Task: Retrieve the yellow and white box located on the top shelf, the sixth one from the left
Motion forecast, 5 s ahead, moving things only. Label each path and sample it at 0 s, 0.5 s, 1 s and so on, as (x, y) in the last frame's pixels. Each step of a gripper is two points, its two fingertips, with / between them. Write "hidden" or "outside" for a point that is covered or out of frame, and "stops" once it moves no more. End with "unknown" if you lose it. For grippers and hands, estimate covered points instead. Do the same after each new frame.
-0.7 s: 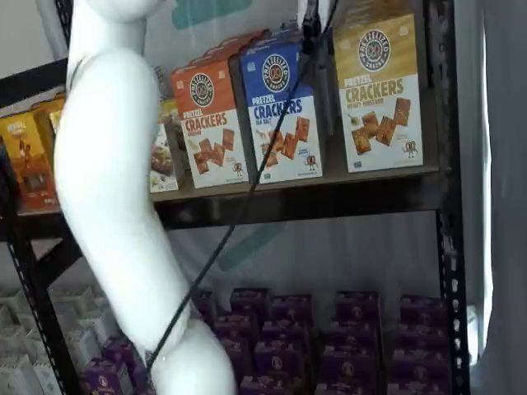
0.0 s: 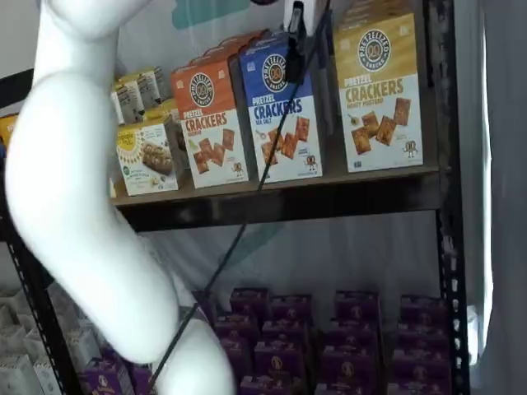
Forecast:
robot gripper: (292, 81)/(301, 71) (313, 66)/(319, 58) (333, 52)/(338, 45) (347, 48)/(351, 41) (354, 53)/(358, 46) (358, 58)/(361, 51) (358, 60)/(361, 53) (357, 63)/(361, 56) (359, 66)/(362, 60) stops

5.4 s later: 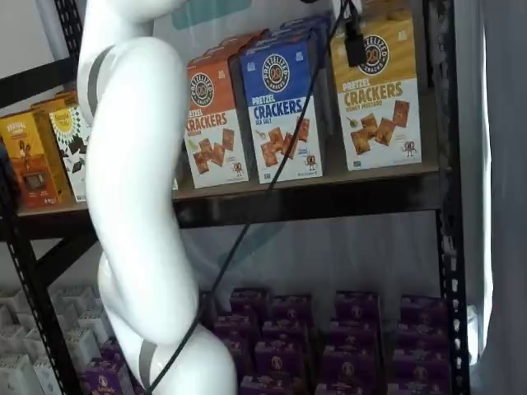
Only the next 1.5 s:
yellow and white pretzel crackers box: (378, 94) (367, 92) (362, 99) (341, 125)
robot gripper: (357, 65)/(361, 60) (348, 60)/(352, 55) (338, 64)/(343, 58) (315, 86)/(321, 80)

